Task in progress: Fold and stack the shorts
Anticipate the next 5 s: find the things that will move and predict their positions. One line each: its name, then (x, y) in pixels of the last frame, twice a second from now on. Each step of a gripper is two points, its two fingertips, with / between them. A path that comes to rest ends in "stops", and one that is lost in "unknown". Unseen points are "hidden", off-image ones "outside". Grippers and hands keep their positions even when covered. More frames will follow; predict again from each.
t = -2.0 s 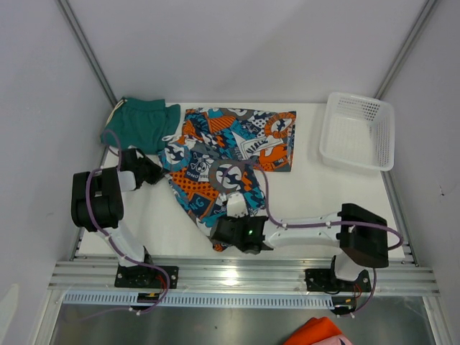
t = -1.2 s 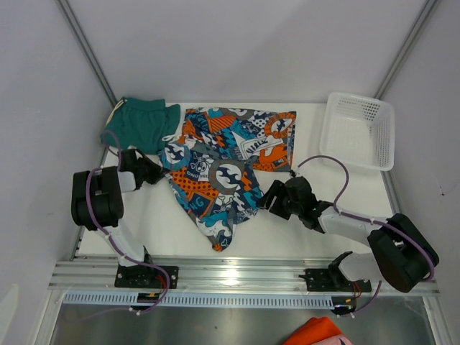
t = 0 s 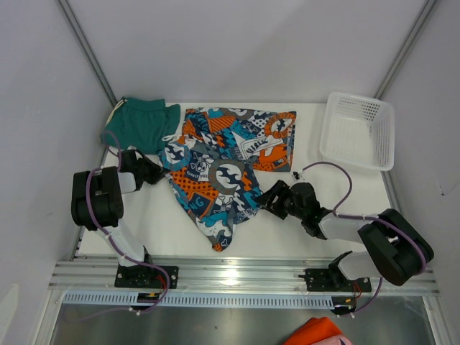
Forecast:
robot's right gripper: (255, 199)/(264, 206) (255, 197)/(263, 204) (260, 197)/(263, 200) (260, 194)/(261, 195) (275, 185)/(275, 185) (291, 179)/(294, 187) (261, 197)/(271, 201) (224, 231)/(236, 224) (223, 235)/(234, 226) (236, 230)/(238, 228) (242, 235)/(242, 234)

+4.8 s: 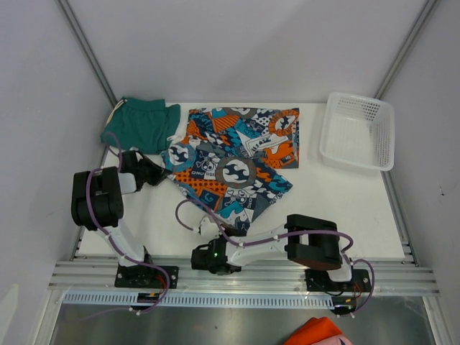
patterned orange and blue shorts: (233, 161) (232, 163) (230, 165) (228, 170) (228, 172) (228, 172) (228, 172) (227, 179) (224, 185) (222, 177) (224, 170)
robot's left gripper: (170, 172)/(170, 172) (171, 173)/(171, 173) (168, 182)/(168, 182) (156, 202)/(166, 189) (147, 202)/(157, 187) (149, 195)/(158, 181) (159, 189)/(165, 182) (160, 193)/(160, 193) (158, 212)/(158, 212) (150, 189)/(150, 189) (153, 180)/(153, 180)
robot's right gripper: (243, 230)/(243, 230) (248, 255)/(252, 242) (243, 239)/(251, 229) (244, 250)/(250, 241) (246, 256)/(251, 247) (248, 254)/(248, 254) (250, 253)/(250, 253) (254, 253)/(254, 253) (260, 255)/(260, 255) (272, 186)/(272, 186) (267, 138)/(267, 138)

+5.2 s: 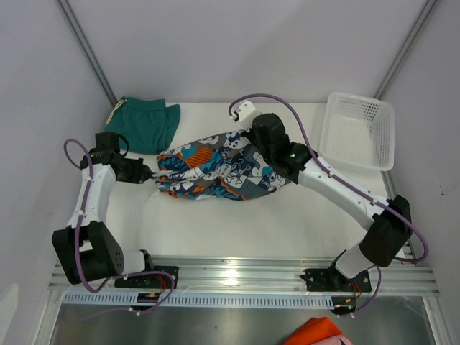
patterned orange and blue shorts: (224, 168) (224, 166) (225, 167) (229, 167) (228, 163) (226, 157) (225, 160) stops
robot's left gripper: (153, 175)/(153, 175) (151, 161)/(151, 161) (153, 169)/(153, 169) (152, 168)/(152, 168) (154, 156)/(154, 156) (159, 145)/(159, 145) (153, 150)/(155, 127) (149, 160)/(161, 140) (161, 171)/(177, 156) (161, 173)/(177, 158) (164, 178)/(180, 164)
robot's right gripper: (261, 128)/(261, 128) (266, 121)/(266, 121) (267, 135)/(267, 135) (278, 138)/(278, 138) (270, 117)/(270, 117) (266, 115)/(267, 115) (262, 116)/(271, 111) (278, 141)/(286, 142) (277, 173)/(286, 175) (280, 177)/(284, 178) (293, 182)/(293, 182)

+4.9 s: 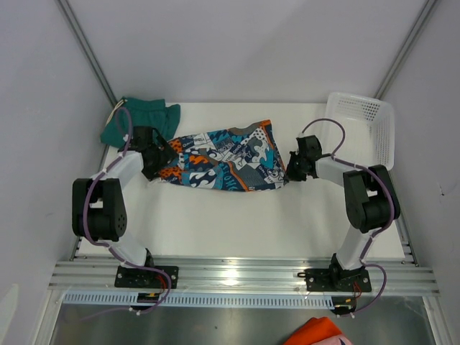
patterned orange and blue shorts: (225, 160) (236, 163) (243, 165) (243, 165) (243, 165) (243, 165) (244, 167) (244, 168) (244, 170) (240, 172) (235, 175)
robot's left gripper: (161, 175)/(178, 160) (169, 180)/(186, 165) (171, 180)/(188, 166) (172, 190)/(187, 175) (178, 188)/(192, 173) (184, 182)/(193, 169) (181, 177)/(188, 166) (182, 172)/(182, 172) (183, 173)/(183, 173) (177, 162)/(177, 162) (186, 155)/(186, 155)
robot's right gripper: (285, 178)/(285, 178) (308, 183)/(312, 184) (271, 161)/(279, 162) (223, 164)/(227, 165) (216, 175)/(219, 176) (216, 175)/(219, 176) (217, 176)/(219, 176) (217, 176)/(219, 176) (219, 177)/(222, 177) (240, 174)/(244, 175) (233, 190)/(233, 190)

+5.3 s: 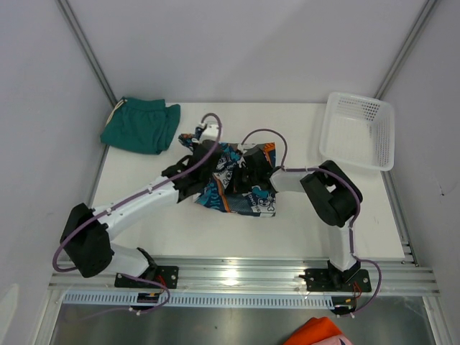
patterned orange and blue shorts: (233, 177) (243, 174) (245, 173) stops
robot's left gripper: (206, 154)/(206, 154) (219, 160)/(219, 160) (227, 154)/(227, 154) (246, 162)/(246, 162) (258, 168)/(258, 168) (263, 166)/(283, 178) (228, 136)/(254, 141) (230, 159)/(253, 164) (232, 159)/(254, 164) (231, 171)/(252, 176) (235, 175)/(255, 181)
robot's right gripper: (226, 192)/(226, 192) (253, 178)/(254, 178) (276, 182)/(278, 183) (273, 183)/(275, 184) (273, 183)/(274, 183) (273, 183)/(274, 183) (275, 182)/(280, 184) (275, 177)/(284, 182) (270, 171)/(278, 179) (267, 169)/(274, 177) (262, 170)/(265, 174)

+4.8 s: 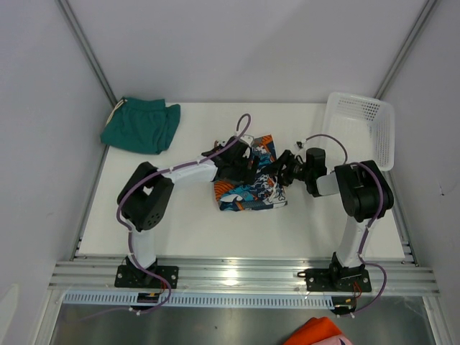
patterned orange and blue shorts: (249, 174) (248, 171) (247, 171) (247, 170) (247, 170) (246, 169) (245, 165) (245, 168) stops
robot's left gripper: (234, 174)/(254, 180) (235, 178)/(255, 185) (243, 190)/(263, 200) (248, 190)/(267, 195) (251, 200)/(271, 203) (248, 201)/(269, 202) (249, 199)/(270, 199) (248, 200)/(269, 199) (239, 202)/(262, 203) (223, 195)/(242, 192) (232, 203)/(248, 198)
robot's right gripper: (262, 170)/(267, 176) (262, 165)/(262, 165) (258, 159)/(259, 159) (259, 160)/(259, 160) (258, 156)/(258, 156) (257, 156)/(257, 156) (255, 143)/(255, 144) (262, 159)/(263, 160) (262, 167)/(263, 167) stops

